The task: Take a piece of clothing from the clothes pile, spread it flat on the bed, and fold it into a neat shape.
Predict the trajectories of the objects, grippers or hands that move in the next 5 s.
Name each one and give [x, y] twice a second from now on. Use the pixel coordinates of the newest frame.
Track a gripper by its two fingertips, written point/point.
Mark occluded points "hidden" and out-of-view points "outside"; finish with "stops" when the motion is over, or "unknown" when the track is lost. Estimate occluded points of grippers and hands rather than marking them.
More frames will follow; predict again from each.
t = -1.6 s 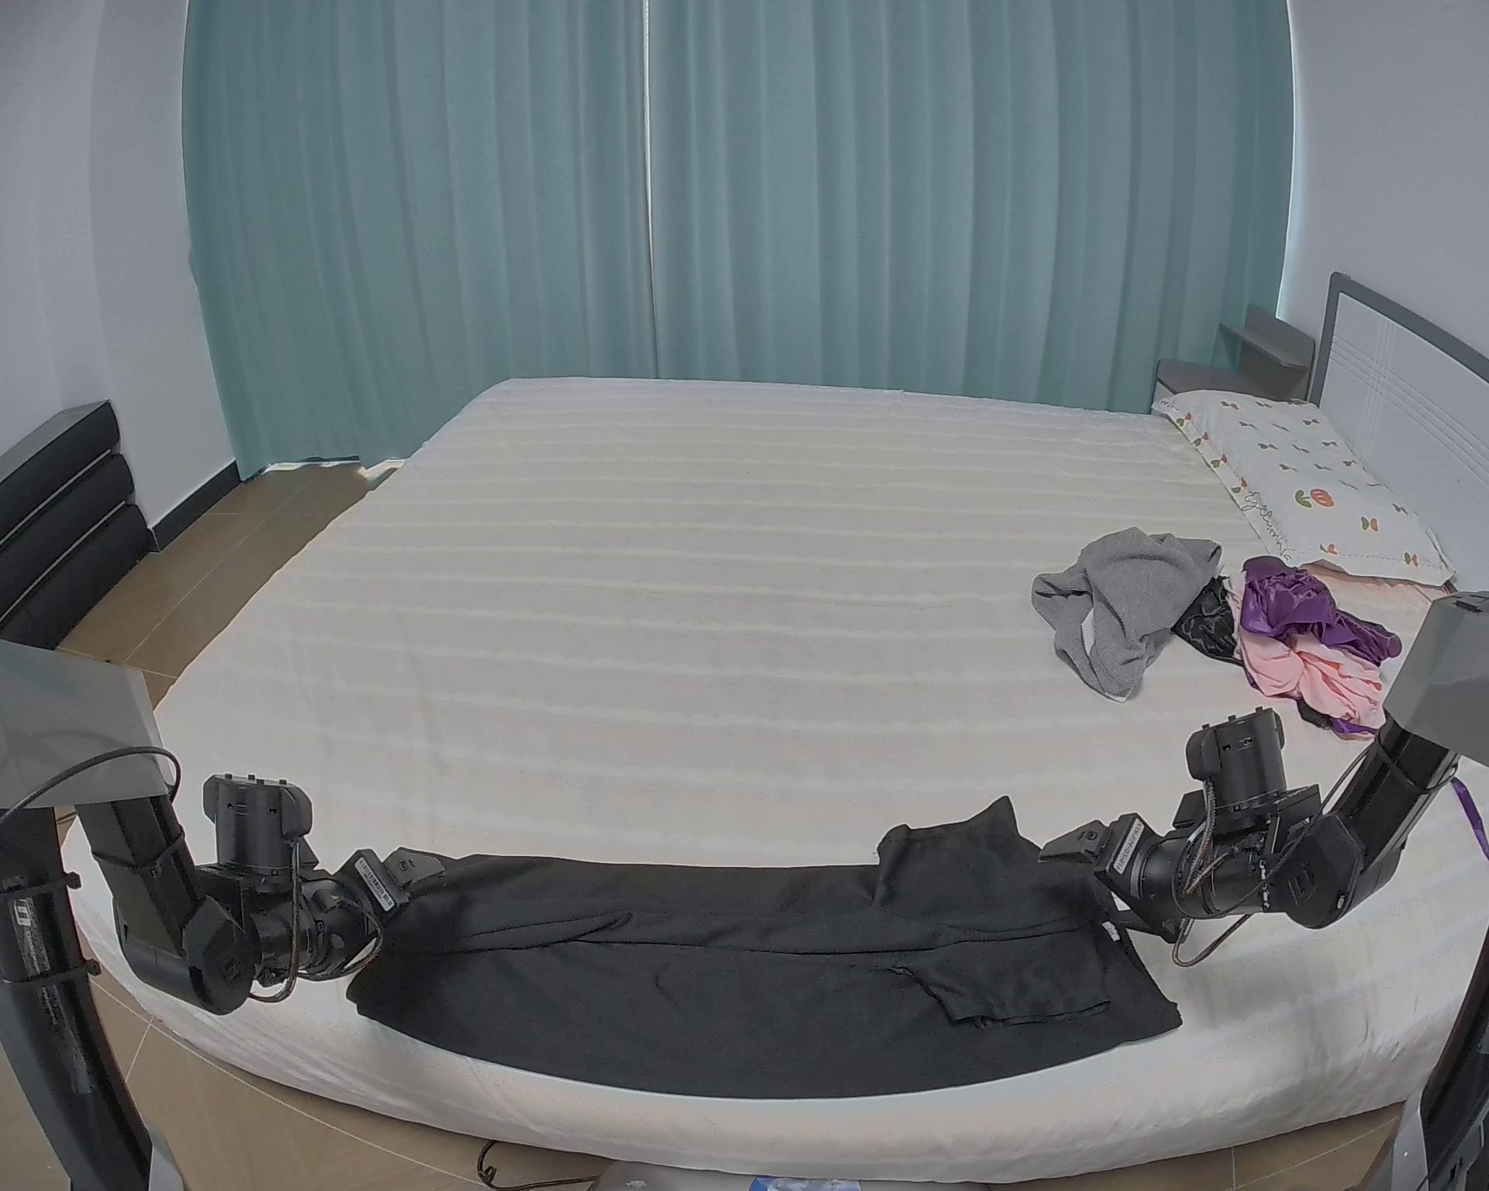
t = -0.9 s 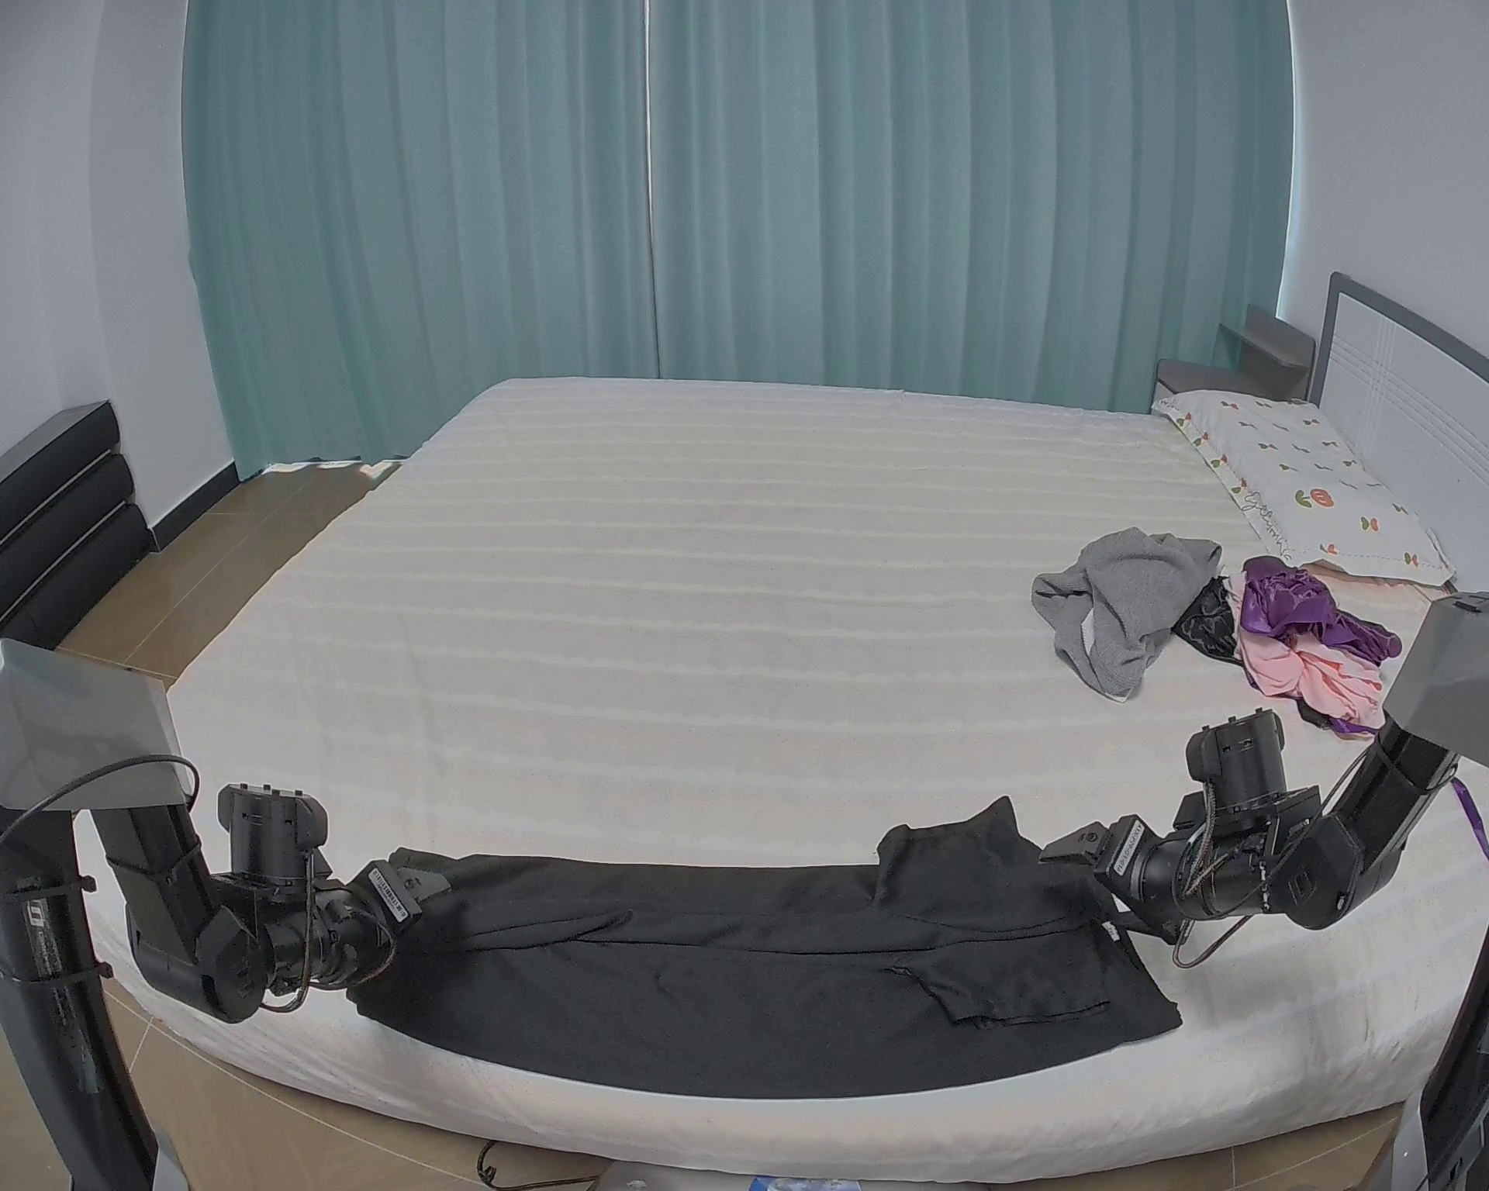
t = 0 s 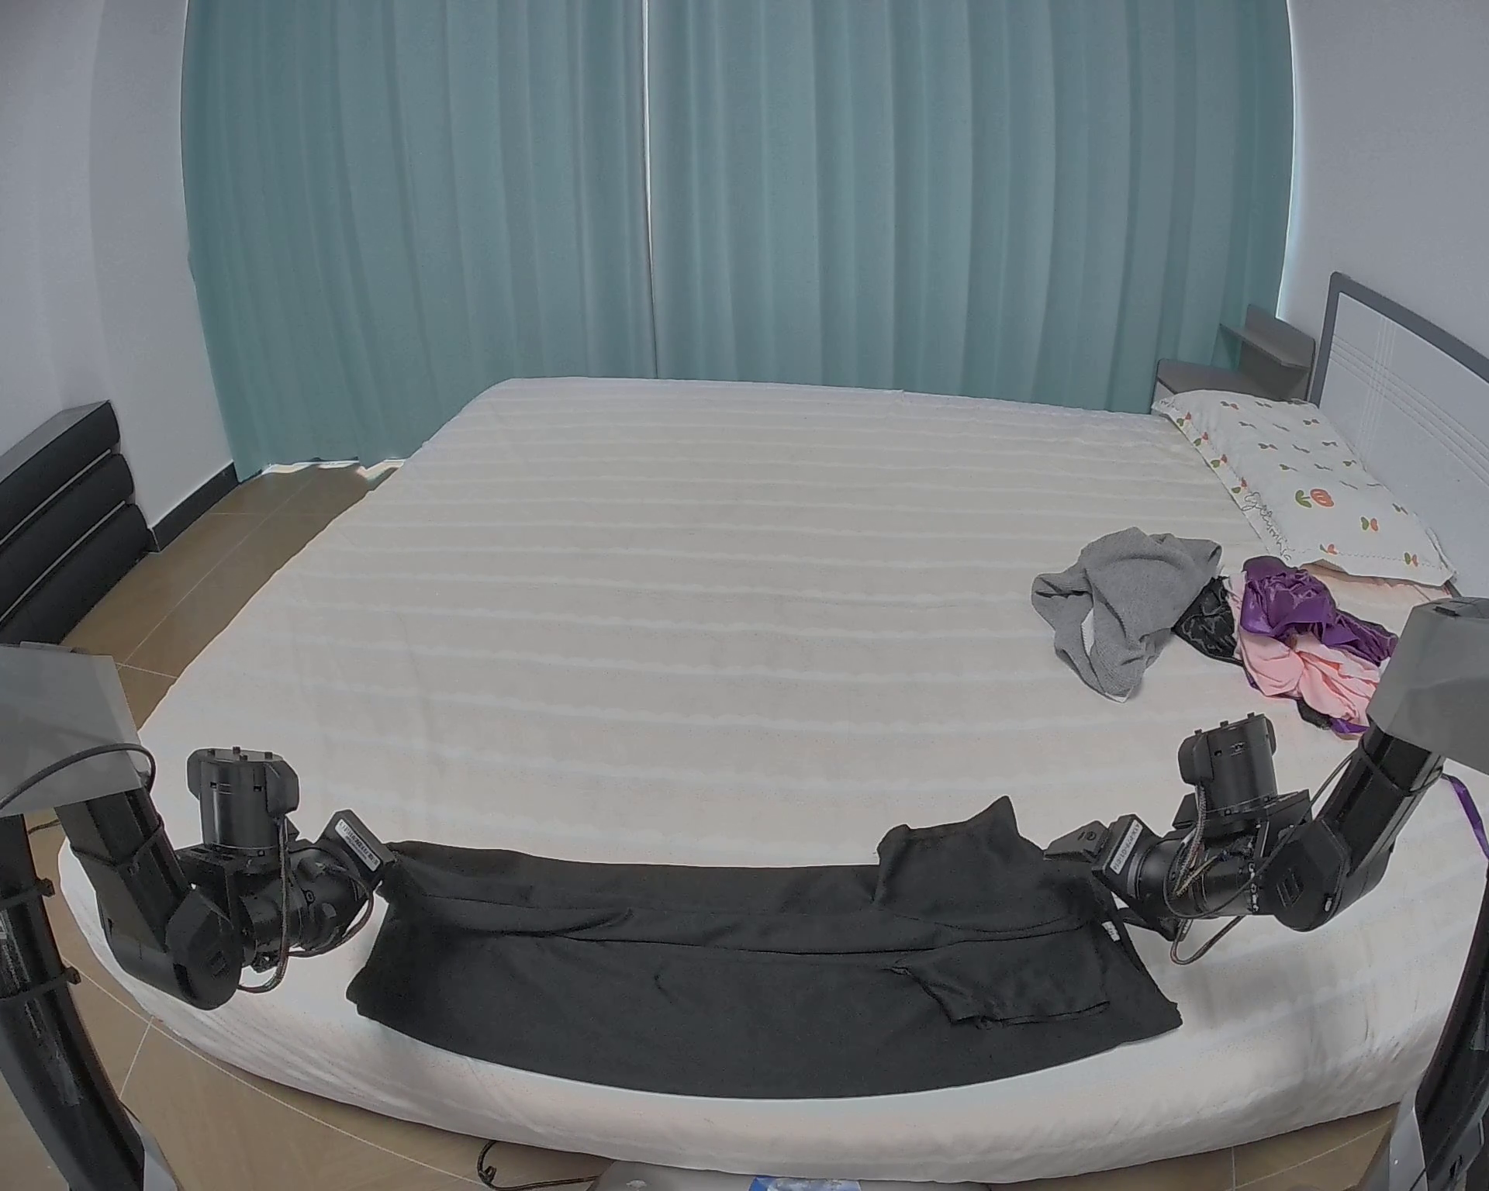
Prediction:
black garment: [761, 963] [759, 956] [757, 949] [755, 930] [754, 906] [753, 906] [752, 921] [754, 946] [755, 955] stops
robot's left gripper: [387, 865]/[390, 861] [387, 864]/[390, 860] [386, 832]/[389, 828] [371, 769]/[374, 764] [370, 714]/[373, 710] [372, 723]/[374, 718] [377, 752]/[380, 747] [369, 823]/[372, 819] [353, 901]/[403, 837] [367, 854]/[421, 783] [416, 848]/[424, 841]
robot's right gripper: [1051, 854]/[1120, 913] [1049, 873]/[1092, 908] [1079, 849]/[1084, 853] [1103, 755]/[1106, 760] [1088, 730]/[1091, 735] [1078, 730]/[1082, 735] [1079, 759]/[1083, 764] [1100, 850]/[1104, 854] [1068, 862]/[1120, 905] [1049, 808]/[1110, 866] [1048, 824]/[1108, 881]

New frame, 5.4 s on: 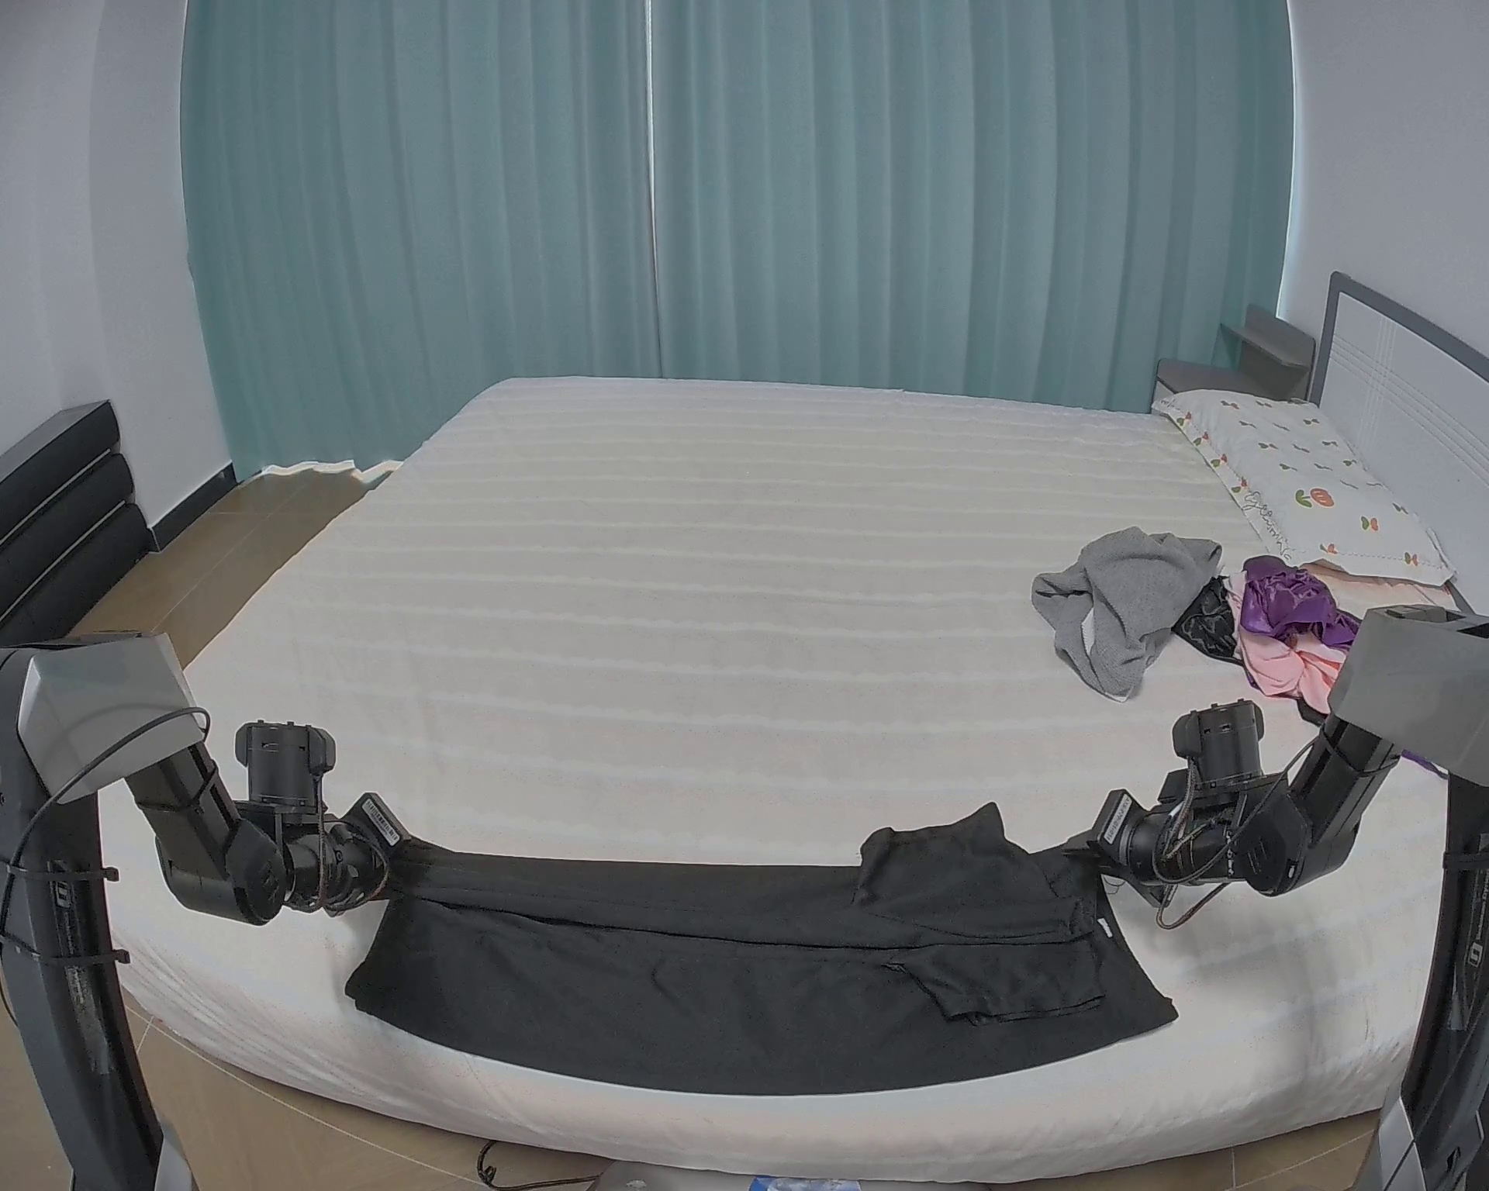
robot's left gripper: [393, 852]/[397, 848] [401, 860]/[404, 856] [372, 886]/[432, 824] [364, 863]/[427, 803] [386, 886]/[462, 853] [384, 907]/[465, 888] [387, 908]/[468, 888] [427, 908]/[437, 905] [415, 879]/[423, 876] [407, 868]/[415, 866] [393, 896]/[446, 881]
robot's right gripper: [1069, 849]/[1083, 861] [1095, 848]/[1098, 851] [1075, 827]/[1121, 873] stops

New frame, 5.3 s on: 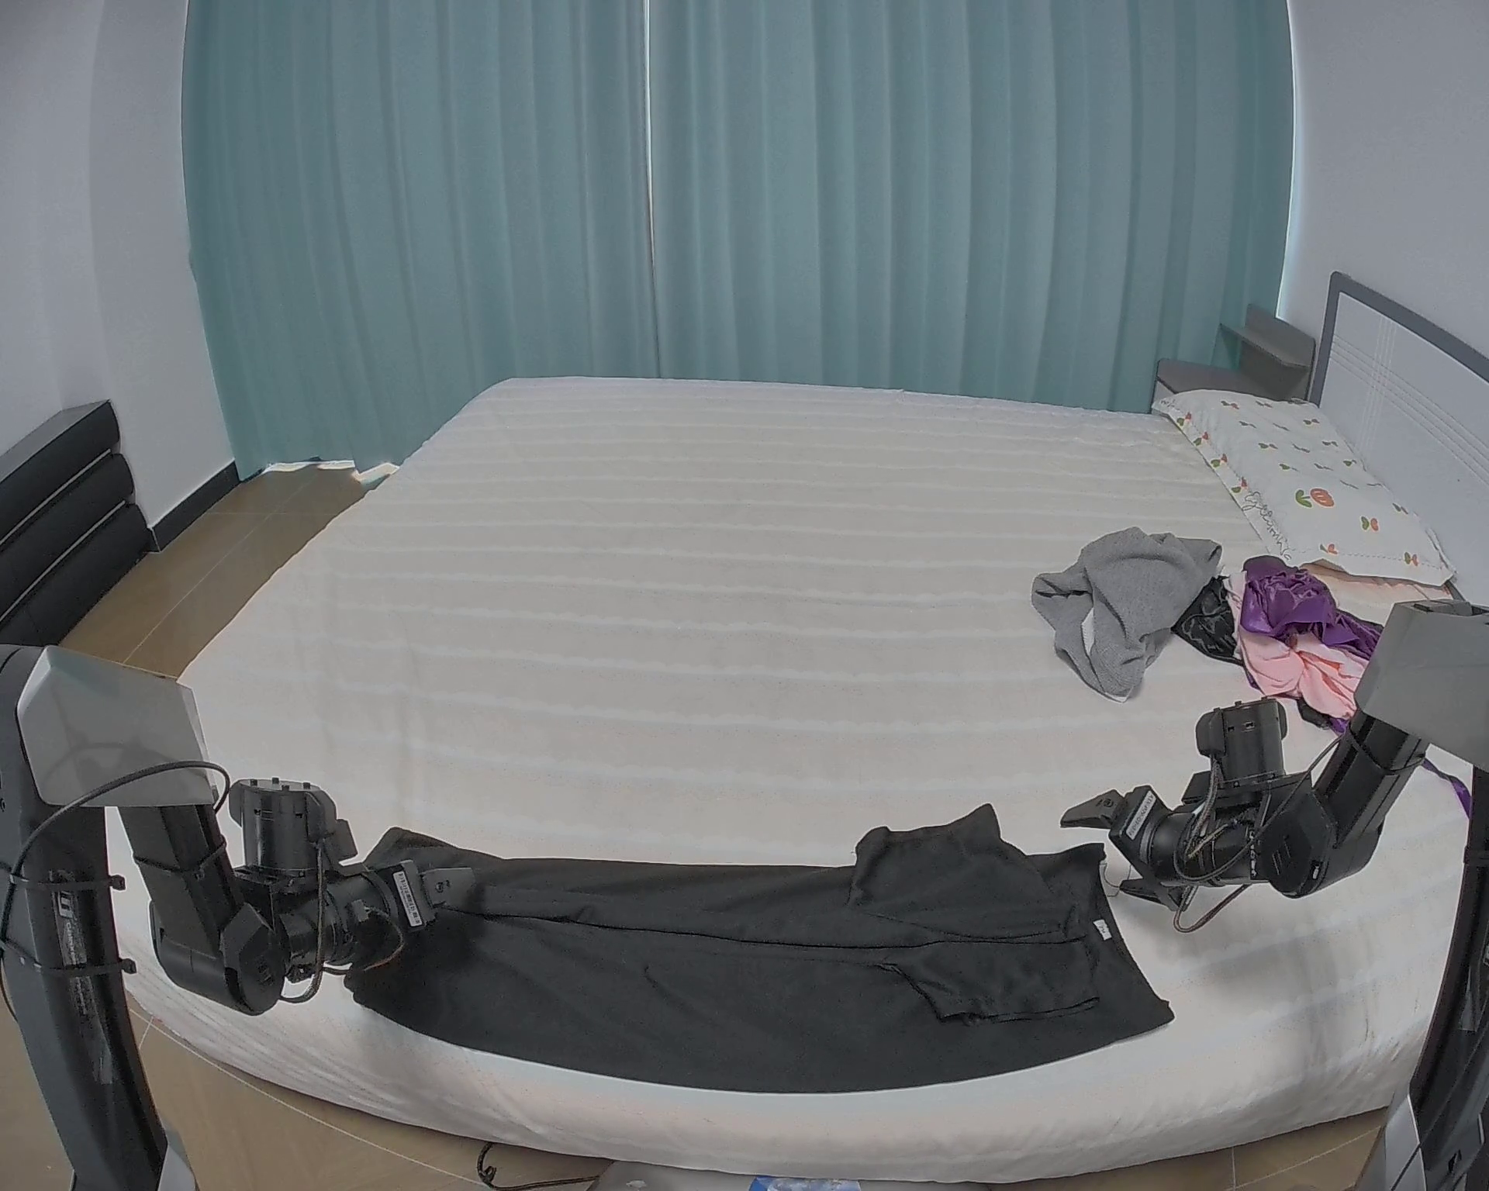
black garment: [756, 961] [758, 961] [756, 951] [753, 930] [749, 910] [714, 914] [654, 914] [610, 924] stops
robot's left gripper: [386, 899]/[469, 878] [426, 900]/[432, 898] [425, 888]/[432, 887] [426, 850]/[432, 848] [450, 839]/[456, 837] [511, 826]/[518, 824] [611, 812]/[619, 810] [687, 809]/[696, 806] [636, 849]/[747, 812] [543, 883]/[635, 810] [500, 905]/[573, 821]

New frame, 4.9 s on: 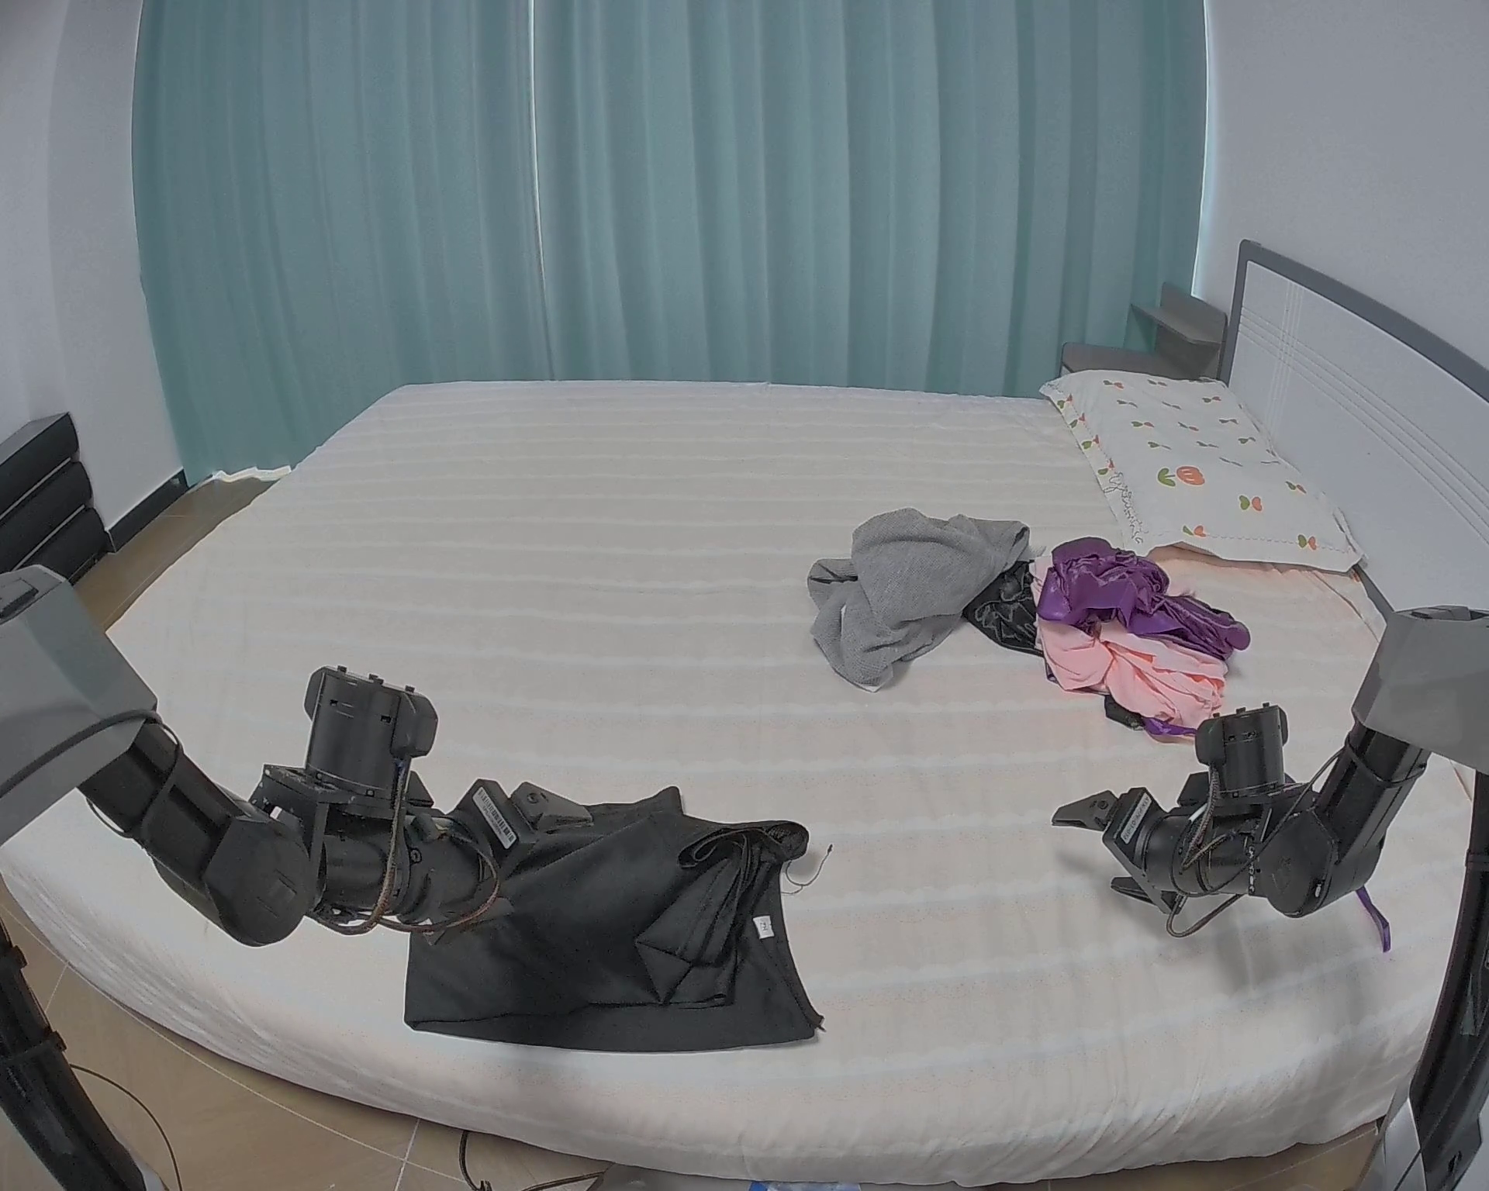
black garment: [610, 933] [635, 933] [740, 935] [854, 933] [866, 942] stops
robot's left gripper: [506, 904]/[581, 820] [487, 914]/[552, 828] [473, 912]/[534, 829] stops
robot's right gripper: [1058, 820]/[1114, 883] [1040, 821]/[1098, 881] [975, 851]/[1045, 901] [919, 903]/[1000, 930] [918, 913]/[999, 939] [990, 943]/[995, 944] [1047, 941]/[1051, 941] [1079, 969]/[1083, 969] [1088, 979]/[1096, 977] [1019, 905]/[1098, 905] [932, 869]/[1011, 898]

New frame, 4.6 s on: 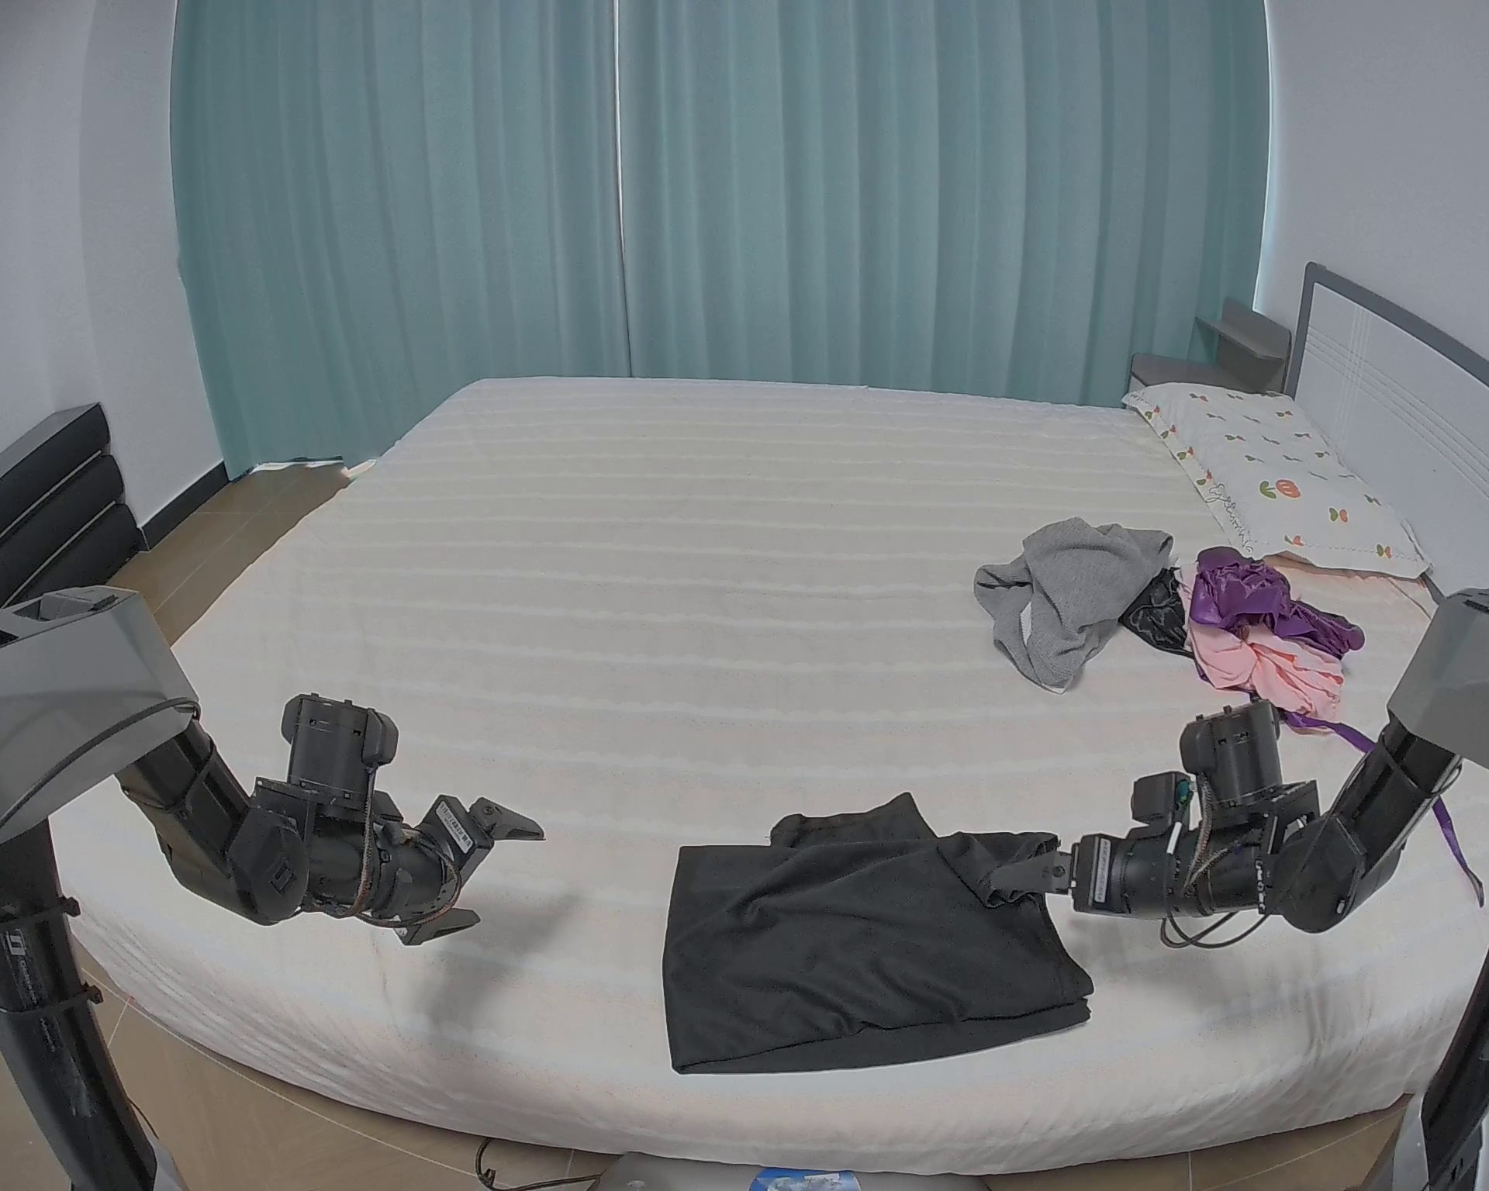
robot's left gripper: [477, 916]/[539, 836] [475, 920]/[537, 840] [470, 922]/[534, 843] [471, 924]/[535, 846] [472, 923]/[536, 845] [478, 914]/[542, 836] [551, 864]/[627, 795] [638, 862]/[725, 807] [681, 855]/[711, 838] [681, 829]/[686, 825] [663, 814]/[667, 810]
robot's right gripper: [996, 881]/[1073, 894] [928, 876]/[1008, 904] [903, 876]/[984, 905] [980, 772]/[1048, 820] [973, 788]/[1039, 833] [1022, 822]/[1026, 824] [1039, 812]/[1042, 814] [1035, 819]/[1039, 821] [1033, 818]/[1036, 820] [1033, 813]/[1036, 815] [1030, 804]/[1034, 806]

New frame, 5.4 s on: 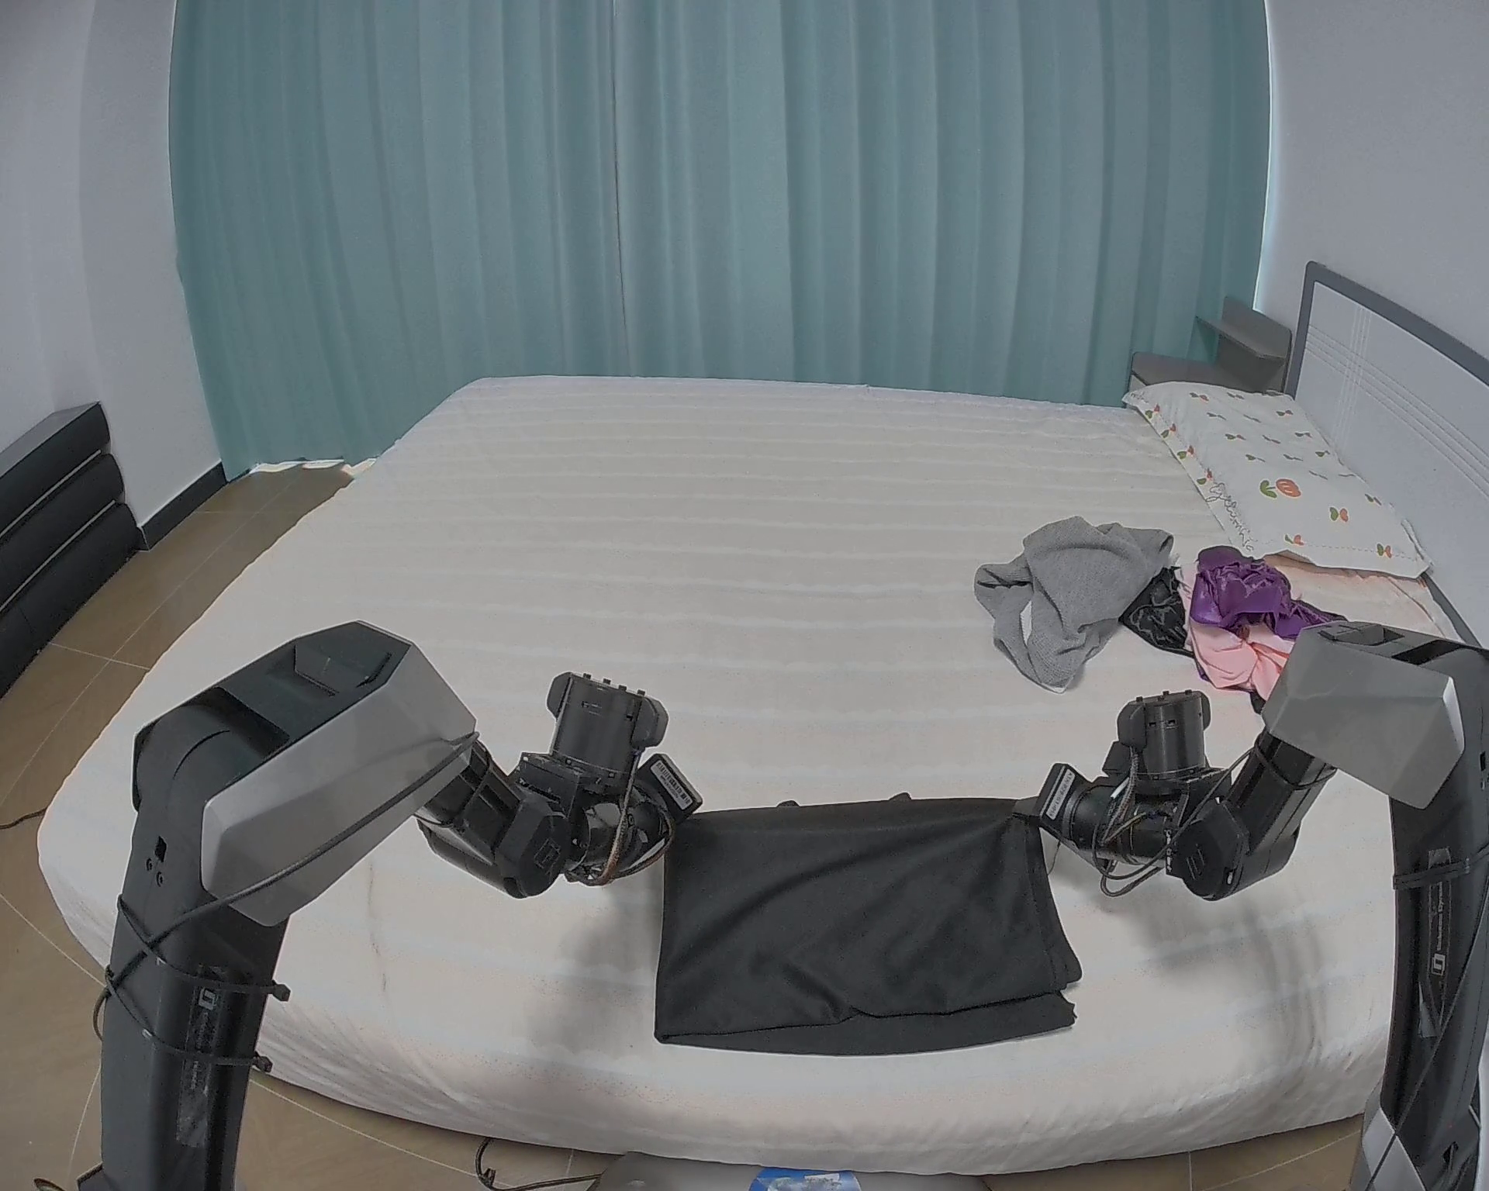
black garment: [861, 924] [861, 924] [861, 924] [859, 912] [856, 893] stops
robot's left gripper: [662, 817]/[668, 811] [616, 845]/[690, 776] [558, 896]/[629, 815] [560, 895]/[626, 806] [558, 894]/[624, 807] [559, 894]/[625, 807] [556, 888]/[622, 801] [553, 886]/[618, 798] [553, 886]/[618, 799] [556, 897]/[621, 811] [558, 905]/[624, 821]
robot's right gripper: [1021, 808]/[1031, 816] [988, 787]/[1054, 833] [1000, 903]/[1077, 930] [1002, 950]/[1077, 963] [1001, 923]/[1072, 940] [1037, 939]/[1041, 939] [1061, 929]/[1065, 930] [1078, 932]/[1082, 933] [1061, 949]/[1096, 953] [1013, 841]/[1084, 856] [992, 746]/[1051, 789]

